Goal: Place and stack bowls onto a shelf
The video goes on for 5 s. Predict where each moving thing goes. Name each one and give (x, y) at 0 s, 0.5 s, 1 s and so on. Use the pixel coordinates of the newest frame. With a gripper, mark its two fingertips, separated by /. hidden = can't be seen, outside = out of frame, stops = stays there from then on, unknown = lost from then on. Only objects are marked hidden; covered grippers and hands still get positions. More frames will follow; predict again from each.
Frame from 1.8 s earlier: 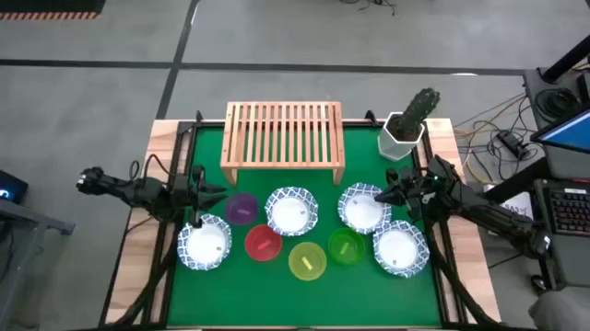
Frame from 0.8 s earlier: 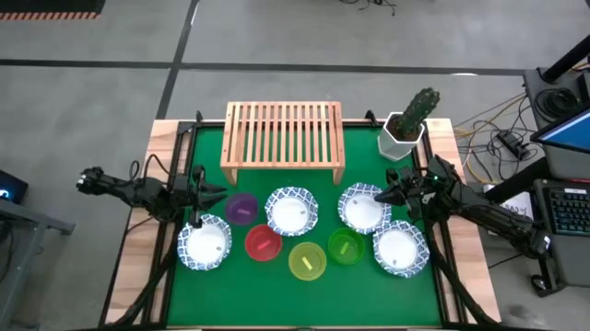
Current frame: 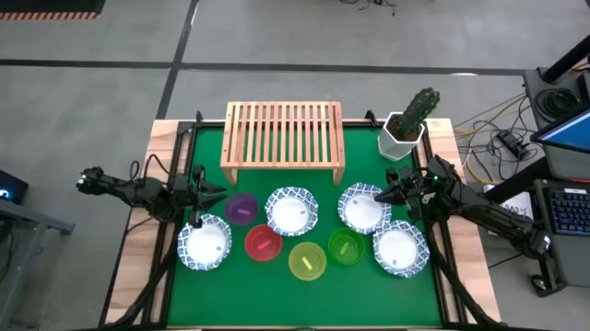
robot's left gripper: (227, 190)/(226, 194) (227, 190)/(226, 194) (227, 190)/(226, 194) (227, 190)/(226, 195) (227, 190)/(226, 195) (227, 190)/(226, 194) (220, 183)/(220, 188) (218, 179)/(217, 184) stops
robot's right gripper: (372, 201)/(372, 201) (372, 201)/(372, 201) (372, 201)/(372, 201) (372, 201)/(372, 201) (371, 198)/(371, 198) (371, 198)/(371, 198) (373, 196)/(373, 196) (368, 208)/(368, 208) (352, 213)/(352, 213) (347, 244)/(347, 244) (351, 249)/(351, 249)

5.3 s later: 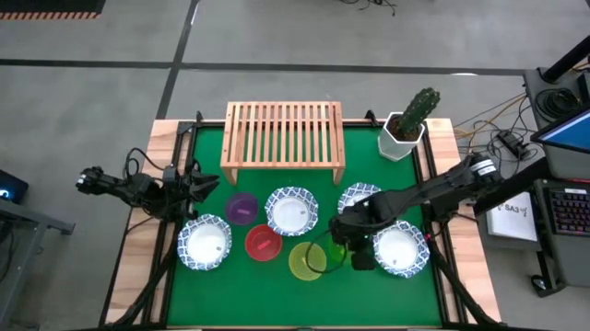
green translucent bowl: (347, 246) (347, 246) (347, 246) (347, 246) (347, 246) (345, 247) (342, 247) (329, 238) (311, 189) (305, 132) (303, 126)
robot's right gripper: (350, 250)/(350, 250) (339, 235)/(339, 235) (338, 258)/(338, 256) (335, 266)/(336, 256) (335, 266)/(336, 258) (336, 265)/(336, 262) (336, 265)/(336, 265) (329, 256)/(329, 256) (303, 196)/(303, 196) (301, 140)/(301, 140) (299, 142)/(300, 139)

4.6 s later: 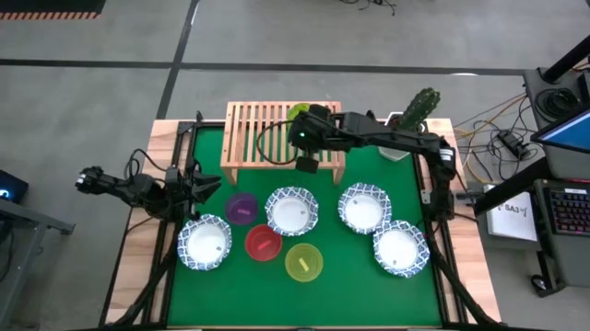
blue-patterned white bowl: (204, 242) (204, 242) (204, 242) (204, 242) (204, 242) (204, 242) (204, 242) (204, 242) (207, 242) (225, 231) (245, 218)
robot's left gripper: (221, 178)/(220, 183) (221, 178)/(221, 183) (221, 179)/(221, 183) (233, 188)/(233, 191) (246, 231)/(246, 233) (209, 252)/(213, 255) (211, 255)/(219, 263) (216, 258)/(223, 266) (218, 262)/(219, 263) (213, 269)/(213, 269) (219, 269)/(219, 269)
robot's right gripper: (301, 139)/(301, 139) (299, 142)/(300, 138) (303, 162)/(304, 156) (314, 228)/(314, 222) (325, 237)/(325, 231) stops

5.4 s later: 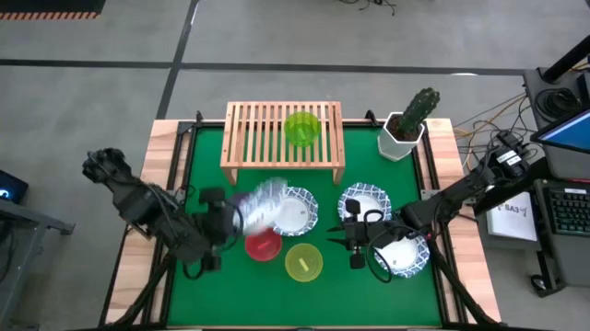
blue-patterned white bowl: (261, 207) (256, 174) (251, 141) (249, 123) (252, 128) stops
robot's left gripper: (243, 227)/(243, 227) (233, 145)/(233, 145) (244, 137)/(244, 137) (244, 142)/(244, 142) (245, 139)/(247, 146) (246, 154)/(250, 163) (257, 207)/(256, 219) (252, 210)/(252, 221) (243, 199)/(244, 210) (239, 198)/(239, 210) (227, 210)/(225, 221)
robot's right gripper: (327, 239)/(326, 232) (327, 238)/(326, 232) (327, 238)/(326, 232) (327, 238)/(326, 232) (327, 238)/(326, 232) (327, 237)/(326, 231) (326, 237)/(326, 231) (321, 226)/(322, 220) (318, 213)/(319, 208) (304, 238)/(305, 232) (300, 243)/(302, 238)

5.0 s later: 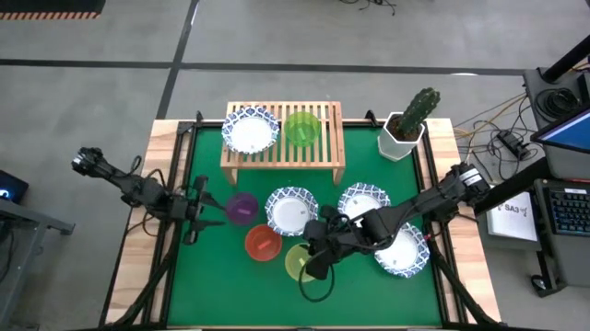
yellow translucent bowl: (303, 262) (303, 262) (303, 262) (303, 262) (305, 263) (306, 263) (308, 264) (306, 220) (303, 166) (300, 123) (300, 125)
robot's left gripper: (227, 210)/(225, 221) (223, 190)/(223, 201) (223, 187)/(224, 198) (225, 183)/(226, 193) (224, 176)/(226, 181) stops
robot's right gripper: (300, 243)/(302, 238) (298, 239)/(300, 234) (301, 243)/(303, 238) (306, 244)/(308, 239) (309, 248)/(312, 239) (310, 250)/(314, 241) (311, 249)/(312, 246) (304, 247)/(304, 247) (314, 116)/(314, 116) (311, 114)/(311, 114) (312, 106)/(317, 102)

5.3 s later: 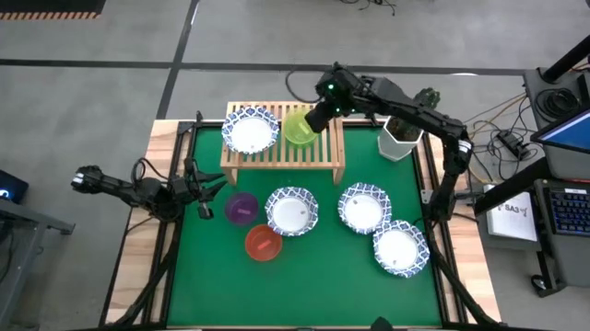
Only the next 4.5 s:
robot's left gripper: (224, 175)/(226, 180) (224, 175)/(226, 180) (227, 178)/(228, 183) (236, 195)/(236, 199) (257, 213)/(257, 218) (280, 228)/(281, 233) (291, 228)/(292, 237) (298, 228)/(300, 241) (297, 230)/(298, 237) (307, 237)/(307, 237)
robot's right gripper: (317, 109)/(320, 106) (313, 114)/(313, 114) (314, 135)/(314, 135) (327, 215)/(327, 215) (332, 238)/(332, 238) (339, 250)/(339, 250) (344, 249)/(344, 249) stops

